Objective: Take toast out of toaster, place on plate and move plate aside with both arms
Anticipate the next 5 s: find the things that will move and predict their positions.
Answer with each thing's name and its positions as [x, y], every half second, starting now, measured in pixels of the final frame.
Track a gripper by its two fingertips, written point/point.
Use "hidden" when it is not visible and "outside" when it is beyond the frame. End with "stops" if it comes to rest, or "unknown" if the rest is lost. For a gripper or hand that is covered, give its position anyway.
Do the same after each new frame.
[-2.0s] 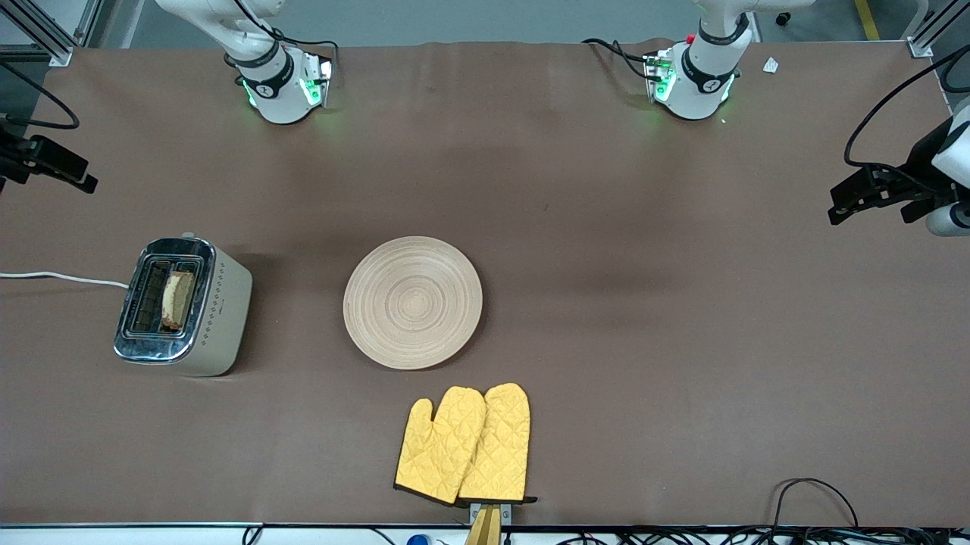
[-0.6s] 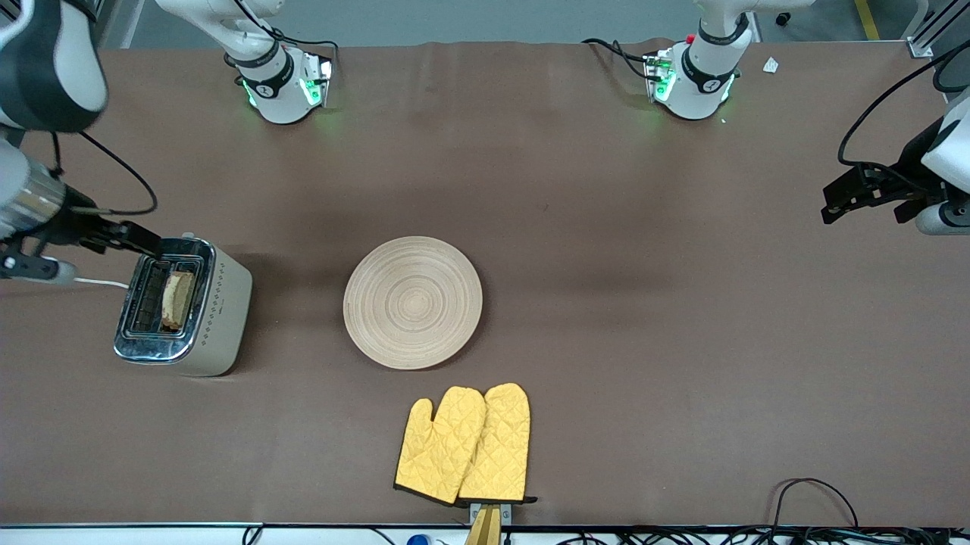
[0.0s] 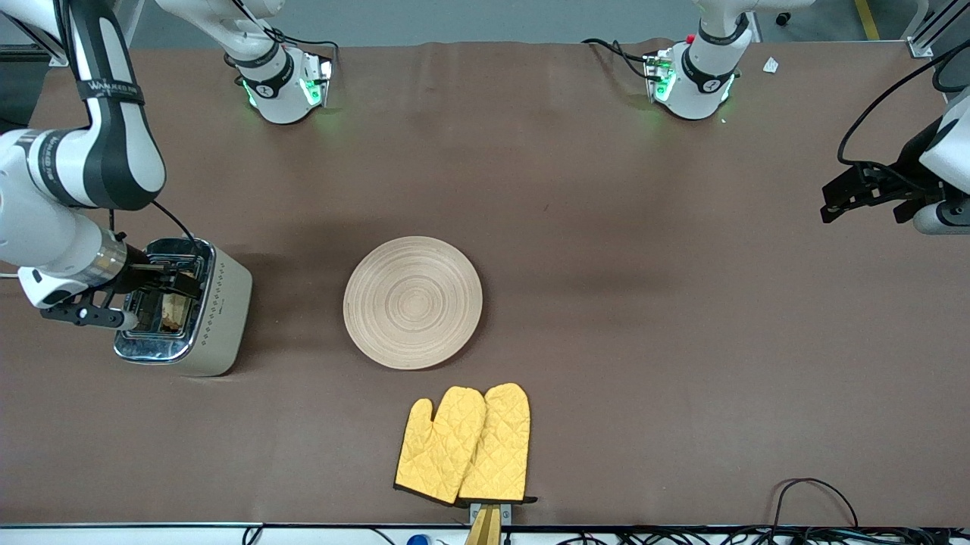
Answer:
slice of toast: [179, 300] [179, 300] [173, 297] [226, 294] [297, 291] [369, 287] [422, 296] [417, 302] [407, 302] [398, 301] [397, 301]
robot's right gripper: [151, 292]/[197, 298] [159, 302]/[181, 303] [166, 302]/[172, 302] [135, 273]/[141, 274] [223, 263]/[227, 265] [345, 282]/[349, 284] [411, 296]/[415, 297] [398, 301]/[402, 302] [371, 301]/[375, 302] [364, 297]/[377, 299] [336, 290]/[368, 295]

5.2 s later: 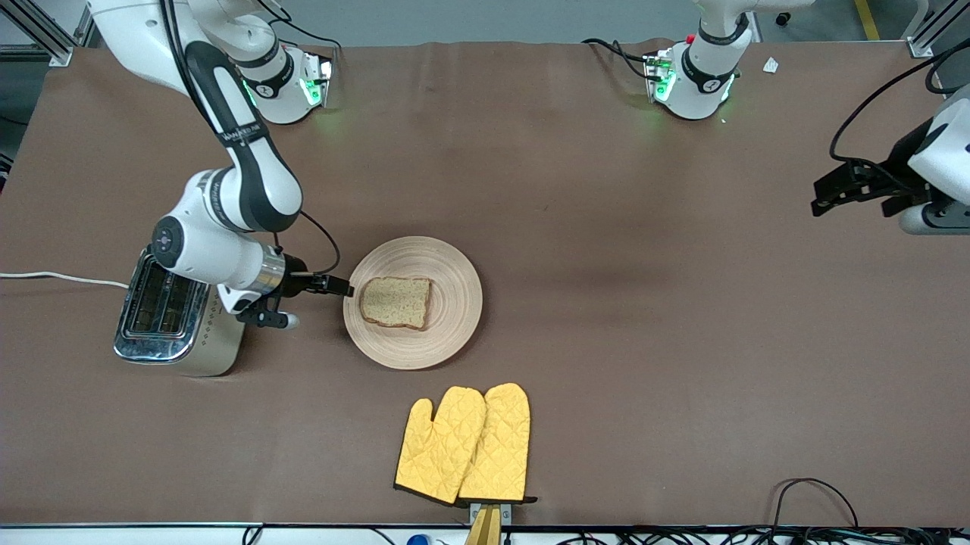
slice of toast: [397, 301] [397, 301] [397, 301] [397, 301] [397, 301] [397, 301] [397, 301] [396, 301] [396, 305] [411, 308] [440, 310]
round wooden plate: [412, 303] [412, 303] [412, 303] [412, 303] [412, 303] [412, 303] [412, 303] [411, 303] [412, 306] [428, 308] [459, 311]
robot's left gripper: [816, 210]/[880, 211] [703, 240]/[744, 246] [592, 277]/[620, 282] [503, 299]/[529, 300] [468, 297]/[494, 295] [457, 293]/[482, 294] [455, 292]/[473, 298] [460, 296]/[468, 299] [462, 299]/[465, 300] [468, 309]/[471, 310] [491, 315]/[493, 316]
robot's right gripper: [319, 291]/[352, 295] [202, 282]/[245, 283] [95, 242]/[154, 244] [50, 215]/[116, 220] [22, 209]/[88, 216] [44, 210]/[105, 215] [49, 210]/[109, 215] [55, 202]/[117, 206] [49, 197]/[111, 201] stops

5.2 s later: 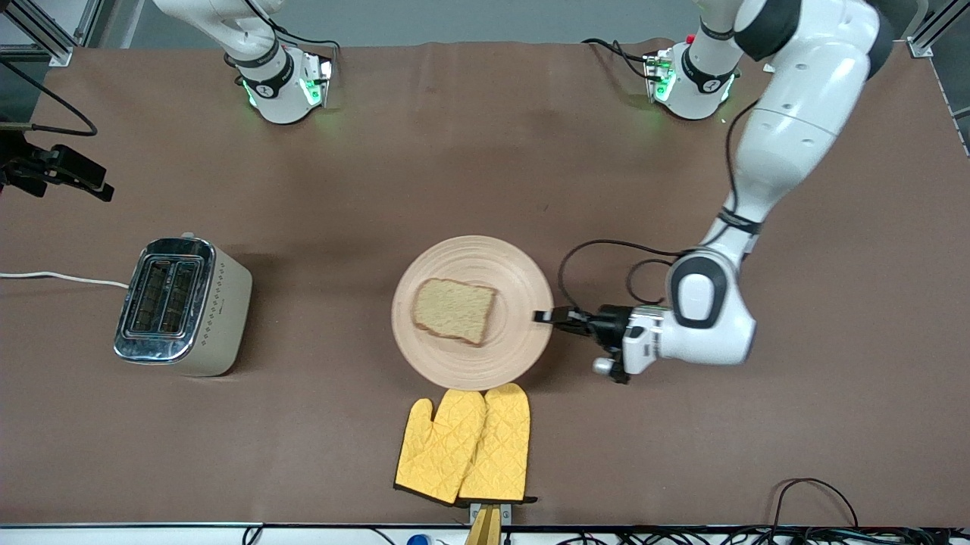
slice of toast: [453, 310] [559, 317] [641, 320] [667, 316] stops
round wooden plate: [473, 312] [579, 317] [661, 320] [688, 316] stops
robot's left gripper: [535, 317]/[536, 318] [665, 322]/[666, 323] [725, 321]/[726, 322] [745, 316]/[746, 317] [748, 310]/[752, 317] [802, 308]/[819, 325] [833, 302]/[873, 327] [791, 252]/[847, 275] [803, 229]/[866, 238] [804, 191]/[873, 196] [798, 192]/[865, 195]

